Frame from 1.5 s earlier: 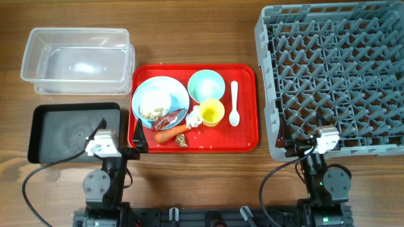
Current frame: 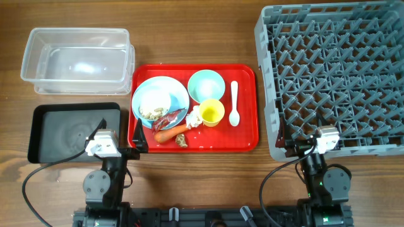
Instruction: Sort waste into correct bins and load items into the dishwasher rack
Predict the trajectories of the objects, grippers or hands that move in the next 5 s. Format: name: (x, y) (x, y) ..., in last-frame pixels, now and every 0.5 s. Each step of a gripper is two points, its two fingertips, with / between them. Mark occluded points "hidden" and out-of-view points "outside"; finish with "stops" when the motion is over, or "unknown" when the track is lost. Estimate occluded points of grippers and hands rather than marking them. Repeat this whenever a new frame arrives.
red wrapper: (167, 119) (167, 119) (167, 119) (167, 119) (169, 117) (157, 95) (126, 54) (112, 66) stops
yellow cup: (211, 112) (211, 112) (211, 112) (211, 112) (211, 112) (211, 112) (211, 112) (211, 112) (213, 115) (218, 105) (225, 88)
robot's left gripper: (105, 120)/(139, 119) (105, 120)/(139, 119) (106, 117)/(139, 116) (132, 119)/(161, 116) (148, 126)/(173, 124) (159, 122)/(159, 122) (113, 66)/(113, 66) (105, 65)/(120, 61) (198, 103)/(212, 108) (203, 110)/(203, 110) (213, 93)/(213, 93)
robot's right gripper: (282, 117)/(316, 113) (282, 117)/(316, 113) (286, 114)/(320, 111) (282, 110)/(316, 110) (282, 111)/(316, 111) (282, 111)/(316, 111) (282, 111)/(315, 111) (282, 110)/(315, 111) (282, 110)/(315, 111) (289, 108)/(324, 113) (243, 109)/(259, 90)

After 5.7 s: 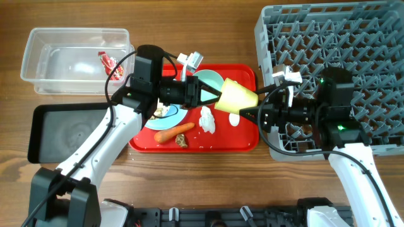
yellow cup: (236, 97) (244, 90) (355, 78) (376, 110) (362, 113) stops
crumpled white napkin: (207, 120) (207, 120) (207, 120) (207, 120) (207, 120) (205, 122) (203, 125) (201, 125) hidden (107, 75) (105, 75)
robot's left gripper: (224, 98)/(224, 98) (200, 107)/(214, 103) (161, 106)/(182, 102) (160, 105)/(181, 102) (159, 105)/(182, 102) (188, 115)/(210, 117) (204, 122)/(207, 123) (168, 89)/(169, 89) (90, 59)/(100, 53) (136, 65)/(152, 60) (185, 91)/(200, 91)
robot's right gripper: (241, 111)/(245, 97) (248, 101)/(260, 94) (349, 84)/(370, 96) (370, 105)/(387, 121) (350, 85)/(369, 105) (309, 80)/(335, 89) stops

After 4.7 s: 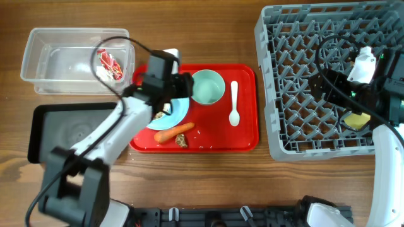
green bowl: (206, 87) (206, 87) (216, 103) (216, 109) stops
light blue bowl: (152, 103) (152, 103) (152, 103) hidden (152, 103) (149, 108) (137, 116) (105, 116) (107, 108) (96, 113) (90, 113)
rice leftovers: (153, 106) hidden hidden hidden (153, 106) (150, 112) (136, 120) (102, 123) (103, 125) (100, 130) (96, 132)
robot's left gripper: (178, 82)/(194, 81) (189, 91)/(197, 91) (201, 102)/(201, 102) (194, 104)/(204, 104) (163, 99)/(175, 98) (169, 104)/(169, 104) (154, 110)/(154, 110) (104, 102)/(104, 102) (104, 96)/(104, 96) (86, 101)/(86, 101) (81, 103)/(81, 103)

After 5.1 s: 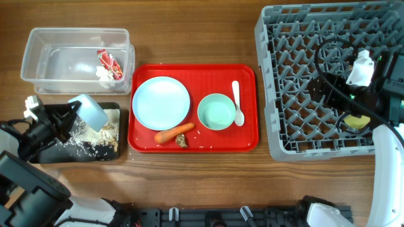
green bowl: (217, 112) (217, 112) (217, 112) (217, 112) (217, 112) (255, 82) (341, 26) (381, 40) (378, 53) hidden (350, 69)
light blue bowl: (90, 112) (144, 98) (170, 103) stops
robot's left gripper: (81, 103)/(81, 103) (144, 93)/(144, 93) (183, 100)/(187, 100) (160, 111)/(182, 110) (128, 114)/(153, 108) stops
robot's right gripper: (309, 85)/(335, 94) (309, 86)/(335, 95) (308, 86)/(335, 95) (249, 93)/(273, 91) (225, 116)/(231, 115) (269, 72)/(270, 72) (392, 23)/(392, 23) outside (380, 65)/(381, 65) (337, 69)/(362, 70) (242, 74)/(264, 68)

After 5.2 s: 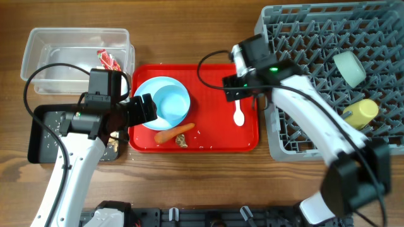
light blue bowl: (170, 103) (170, 103) (170, 103) (170, 103) (170, 103) (170, 103) (174, 100) (190, 88) (206, 76) (294, 30) (326, 32)
white spoon: (238, 105) (238, 105) (238, 105) (256, 96) (285, 104) (280, 117) stops
light blue plate: (161, 103) (161, 103) (161, 103) (161, 103) (161, 103) (161, 103) (163, 102) (175, 100) (186, 97) stops
robot's left gripper: (126, 115)/(155, 107) (126, 115)/(155, 107) (126, 116)/(155, 108) (126, 116)/(155, 108) (126, 116)/(155, 108) (113, 121)/(143, 110) (92, 132)/(118, 110) stops
robot's right gripper: (225, 91)/(247, 85) (230, 107)/(244, 105) (236, 107)/(239, 106) (273, 81)/(275, 81) (284, 103)/(287, 103) (267, 77)/(282, 75) (188, 99)/(200, 94) (192, 103)/(193, 103) (220, 83)/(221, 83) (327, 29)/(327, 29) (370, 22)/(371, 22)

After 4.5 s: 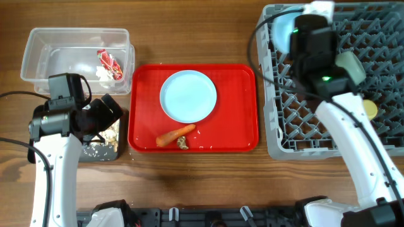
light blue bowl: (292, 30) (324, 32) (343, 35) (336, 39) (329, 43) (329, 43) (329, 43) (329, 43) (329, 43) hidden (329, 43)
light blue plate: (188, 96) (188, 96) (188, 96) (188, 96) (188, 96) (188, 96) (189, 97) (192, 97) (257, 40) (326, 32) (307, 48)
robot's right gripper: (320, 30)/(321, 30) (373, 21)/(374, 21) (337, 30)/(337, 30) (317, 43)/(334, 34) (298, 49)/(324, 44) (211, 81)/(230, 73) (210, 100)/(219, 100) (219, 97)/(219, 97) (297, 38)/(297, 38) (345, 36)/(345, 36) (322, 46)/(322, 46)

